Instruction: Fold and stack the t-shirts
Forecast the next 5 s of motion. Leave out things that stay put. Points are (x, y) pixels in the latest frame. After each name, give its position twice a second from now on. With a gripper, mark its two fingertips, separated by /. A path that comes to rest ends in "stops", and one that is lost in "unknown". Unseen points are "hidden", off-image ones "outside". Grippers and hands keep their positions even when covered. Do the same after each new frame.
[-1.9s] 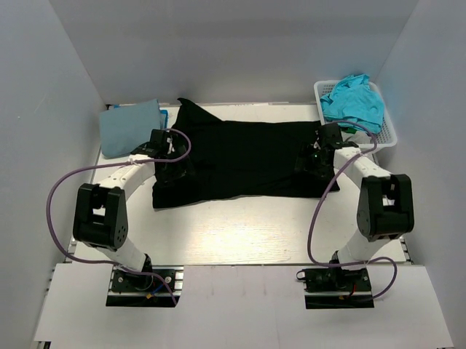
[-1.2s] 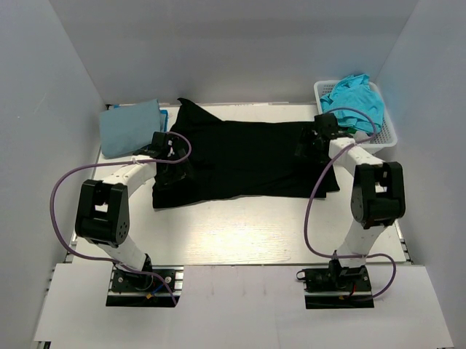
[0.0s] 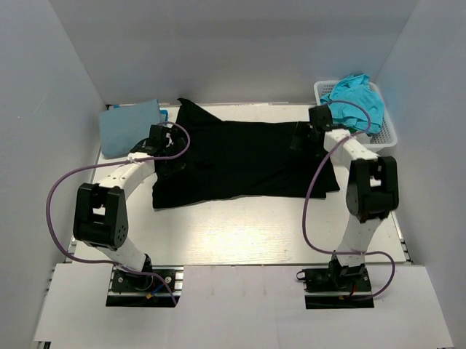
black t-shirt: (242, 158) (242, 161) (242, 175) (242, 184) stops
robot's left gripper: (174, 175)/(193, 165) (176, 189)/(195, 179) (171, 226)/(189, 213) (174, 215)/(190, 201) (177, 197)/(183, 192) (178, 189)/(178, 189) (153, 185)/(174, 173) (163, 197)/(187, 198) (159, 193)/(182, 193) (174, 175)/(196, 175) (175, 162)/(197, 161)
robot's right gripper: (294, 150)/(314, 156) (293, 179)/(313, 186) (298, 210)/(317, 218) (293, 194)/(313, 201) (292, 192)/(312, 200) (293, 193)/(313, 201) (295, 195)/(316, 202) (294, 199)/(314, 206) (292, 200)/(312, 206) (293, 197)/(313, 204) (293, 194)/(314, 200)

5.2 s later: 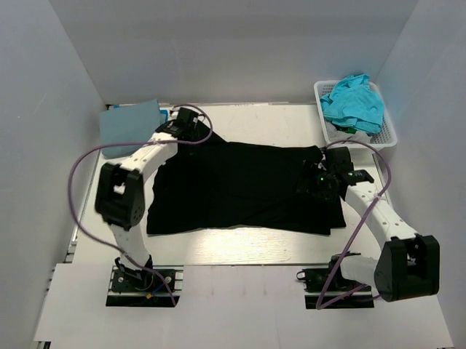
black t-shirt: (242, 184) (242, 184) (238, 201) stops
robot's left gripper: (169, 155)/(191, 152) (179, 203)/(201, 196) (176, 234)/(196, 222) (164, 174)/(185, 162) (158, 149)/(177, 140) (168, 146)/(178, 142) (170, 148)/(178, 144) (175, 148)/(176, 147) (172, 138)/(173, 137) (171, 145)/(172, 144) (171, 143)/(171, 143)
robot's right gripper: (294, 190)/(314, 196) (289, 204)/(308, 210) (290, 217)/(309, 226) (287, 176)/(308, 182) (282, 166)/(302, 172) (282, 165)/(302, 171) (284, 164)/(304, 169) (287, 162)/(307, 167) (293, 149)/(313, 156) (303, 154)/(322, 160) (301, 155)/(320, 161)

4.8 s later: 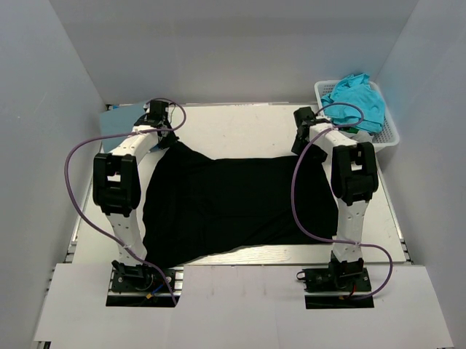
black t-shirt: (237, 202) (237, 200) (237, 198) (240, 205) (240, 212) (240, 215) (240, 215) (240, 215) (240, 215) (240, 215) (238, 209)
robot's left gripper: (171, 144)/(171, 144) (170, 141)/(171, 141) (170, 138)/(170, 138) (164, 160)/(165, 160) (171, 204)/(171, 204) (163, 235)/(180, 218) (164, 204)/(182, 188) (174, 210)/(191, 196) (168, 212)/(186, 197) (170, 190)/(187, 176) (181, 190)/(197, 175)
robot's right gripper: (303, 155)/(322, 161) (299, 152)/(311, 156) (309, 152)/(309, 152) (307, 155)/(307, 155) (312, 162)/(312, 162) (315, 179)/(335, 186) (298, 168)/(319, 175) (288, 185)/(308, 190) (308, 190)/(329, 198) (295, 178)/(313, 185) (284, 197)/(303, 202)

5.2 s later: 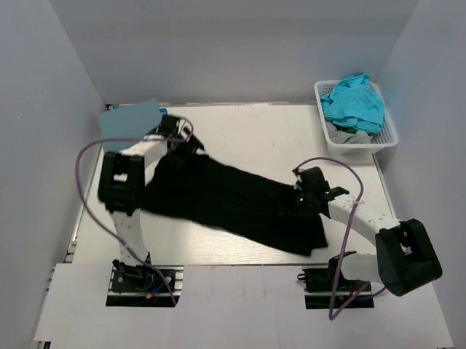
black t-shirt: (234, 201) (247, 181) stops
robot's left gripper: (189, 166)/(204, 152) (250, 124)/(262, 116) (255, 115)/(266, 108) (239, 99)/(256, 93) (216, 251)/(237, 250) (218, 249)/(241, 253) (223, 242)/(244, 253) (227, 243)/(247, 255) (230, 242)/(248, 252) (232, 242)/(245, 249) (241, 251)/(243, 252)
robot's right gripper: (274, 214)/(293, 215) (251, 258)/(264, 246) (249, 227)/(267, 219) (268, 213)/(290, 216) (285, 235)/(308, 242) (283, 234)/(305, 241) (282, 234)/(304, 240) (280, 233)/(301, 238) (281, 239)/(301, 242) (283, 243)/(291, 244) (286, 245)/(287, 245)

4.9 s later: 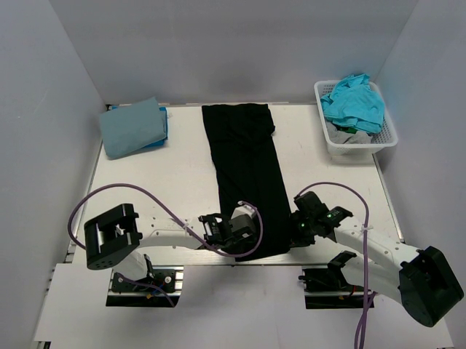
black t-shirt: (248, 182) (247, 180) (245, 169) (244, 158) (244, 152) (243, 149) stops
robot's left gripper: (237, 249)/(243, 252) (237, 250)/(237, 250) (231, 226)/(231, 226) (224, 191)/(224, 191) (220, 164)/(220, 164) (217, 146)/(217, 146) (216, 143)/(216, 143) (198, 135)/(220, 133) (175, 181)/(199, 175) (166, 194)/(190, 185) (177, 192)/(200, 186)
robot's right gripper: (286, 245)/(287, 245) (282, 234)/(282, 234) (275, 209)/(275, 209) (271, 184)/(271, 184) (270, 167)/(270, 167) (265, 148)/(265, 148) (262, 142)/(262, 142) (251, 131)/(269, 134) (224, 160)/(239, 160) (214, 139)/(228, 139) (238, 123)/(254, 122)

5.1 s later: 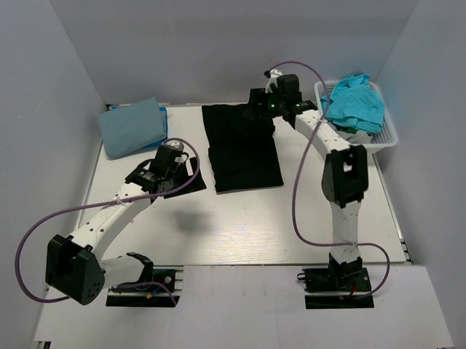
black t-shirt: (243, 148) (243, 148) (242, 147) (242, 147) (242, 147) (242, 146) (242, 166) (241, 188) (240, 184) (239, 181) (238, 180)
robot's left gripper: (182, 192)/(205, 186) (187, 191)/(209, 187) (191, 193)/(213, 189) (208, 195)/(225, 193) (220, 189)/(226, 189) (223, 187)/(223, 187) (218, 202)/(218, 202) (211, 204)/(211, 204) (210, 174)/(210, 174) (208, 160)/(208, 160) (206, 163)/(208, 162)
robot's right gripper: (244, 114)/(261, 112) (239, 152)/(253, 151) (257, 119)/(272, 123) (275, 166)/(293, 171) (272, 179)/(288, 185) (275, 184)/(275, 184) (285, 201)/(285, 201) (285, 203)/(285, 203) (279, 167)/(279, 167) (275, 154)/(275, 154) (270, 156)/(270, 156)

